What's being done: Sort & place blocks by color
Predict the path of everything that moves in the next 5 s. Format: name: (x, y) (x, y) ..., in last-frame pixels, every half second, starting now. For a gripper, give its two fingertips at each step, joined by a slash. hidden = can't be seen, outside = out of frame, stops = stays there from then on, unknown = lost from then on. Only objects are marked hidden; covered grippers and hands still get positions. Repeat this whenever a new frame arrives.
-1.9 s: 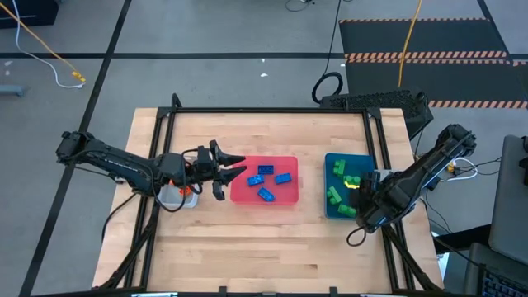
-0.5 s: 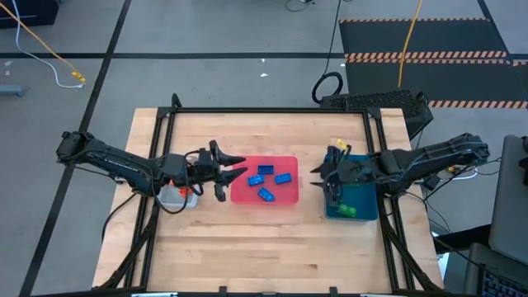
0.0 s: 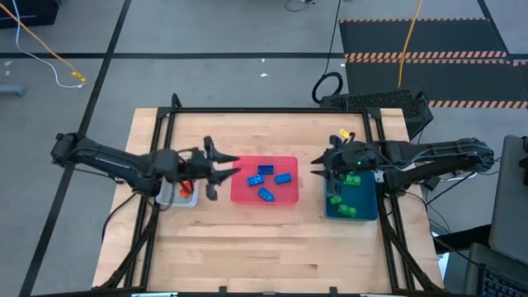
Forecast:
robot's left gripper: (242, 158)/(243, 168) (223, 153)/(223, 155) (220, 152)/(220, 152) (211, 158)/(211, 158) (206, 159)/(206, 159) (209, 164)/(209, 164) (211, 170)/(211, 170) stops
robot's right gripper: (310, 172)/(311, 165) (322, 167)/(322, 159) (335, 160)/(335, 160) (337, 168)/(337, 168) (333, 177)/(333, 177) (333, 178)/(333, 178) (330, 182)/(330, 182) stops

